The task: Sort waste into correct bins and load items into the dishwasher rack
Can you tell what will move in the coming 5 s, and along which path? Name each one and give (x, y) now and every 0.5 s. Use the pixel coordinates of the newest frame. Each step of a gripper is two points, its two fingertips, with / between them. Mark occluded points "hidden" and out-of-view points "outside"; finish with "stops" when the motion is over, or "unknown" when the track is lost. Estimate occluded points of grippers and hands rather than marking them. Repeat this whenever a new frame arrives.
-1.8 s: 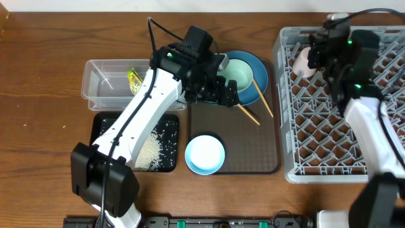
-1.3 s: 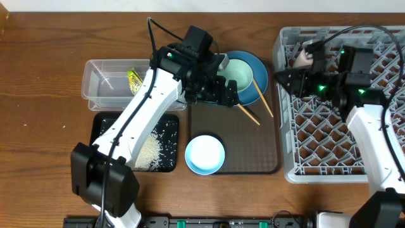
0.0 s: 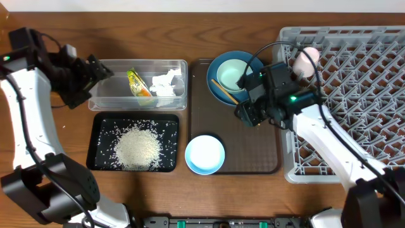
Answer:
wooden chopstick: (235, 102) (235, 102) (234, 102) (231, 100) (263, 91) (289, 87) (299, 89) (298, 95) (293, 104) stops
right gripper: (237, 117)/(244, 109) (248, 122)/(255, 115) (250, 122)/(253, 118) (249, 121)/(252, 119) (275, 116)/(278, 115) (295, 113)/(298, 112) (302, 113)/(305, 112) (299, 116)/(302, 115) (293, 121)/(296, 121) (292, 123)/(299, 123) (278, 104)/(285, 99)

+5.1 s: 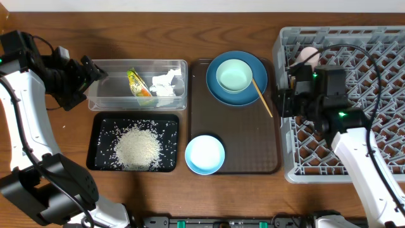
wooden chopstick: (258, 88) (258, 88) (258, 88) (257, 90) (257, 91) (262, 79) (283, 77) (289, 86) (290, 95) (292, 105) hidden
right gripper: (273, 103)/(280, 98) (263, 108)/(271, 103) (264, 111)/(271, 106) (265, 111)/(270, 109) (265, 111)/(268, 109) (272, 106)/(275, 104) (288, 108)/(291, 107) (291, 111)/(295, 111) (290, 114)/(295, 114) (290, 117)/(296, 117) (282, 110)/(289, 109)

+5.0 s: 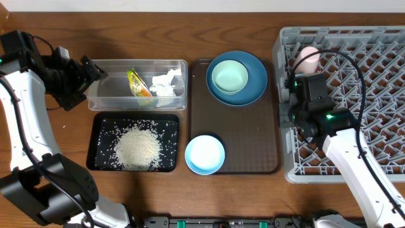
mint green bowl: (230, 77) (230, 77) (230, 77) (230, 77) (230, 77) (230, 77) (230, 78) (230, 78) (229, 80) (245, 65) (325, 43)
right gripper: (282, 110)/(289, 109) (258, 98)/(266, 96) (245, 93)/(255, 92) (243, 86)/(253, 87) (245, 82)/(253, 84) (244, 81)/(252, 83) (244, 81)/(251, 83) (244, 82)/(248, 84) (244, 82)/(248, 83) (260, 66)/(264, 67) (329, 48)/(334, 50)

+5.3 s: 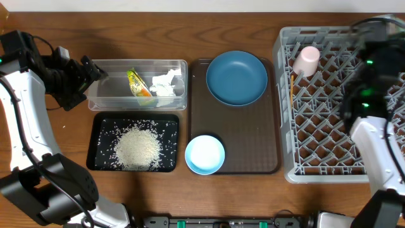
mint green bowl: (386, 33) (398, 37) (402, 39) (394, 42) (379, 55) stops
right gripper: (381, 42)/(386, 43) (392, 45)/(397, 47) (395, 48)/(400, 51) (387, 48)/(392, 51) (366, 49)/(375, 52) (334, 38)/(345, 40) (285, 53)/(295, 47) (225, 94)/(232, 89) (190, 135)/(200, 141) (186, 157)/(196, 164) (191, 163)/(200, 170)

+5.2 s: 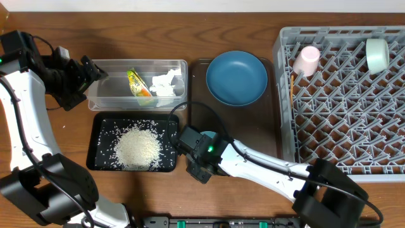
dark blue plate: (237, 79) (237, 79) (237, 79) (237, 79) (236, 79) (238, 82) (256, 76) (290, 82) (308, 95) (309, 92) (338, 92)
right gripper: (194, 165)/(202, 173) (194, 165)/(202, 173) (191, 144)/(201, 152) (206, 106)/(215, 114) (212, 104)/(218, 103) (215, 104)/(219, 100) (237, 97)/(240, 93) (280, 92)/(282, 87) (306, 91)/(307, 88) (313, 90)/(314, 86) (342, 90)/(342, 87)

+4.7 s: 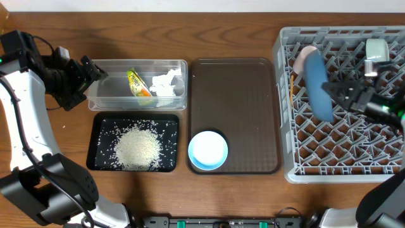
dark blue plate: (318, 86) (351, 96) (334, 101) (329, 106) (339, 116) (341, 124) stops
right gripper: (322, 87)/(323, 84) (355, 92)/(356, 89) (347, 93)/(348, 89) (349, 99)/(351, 93) (376, 110)/(379, 100) (399, 114)/(401, 101) (328, 87)/(332, 79) (208, 124)/(215, 131) (181, 169)/(191, 177) (186, 167)/(196, 174) (190, 168)/(194, 170)

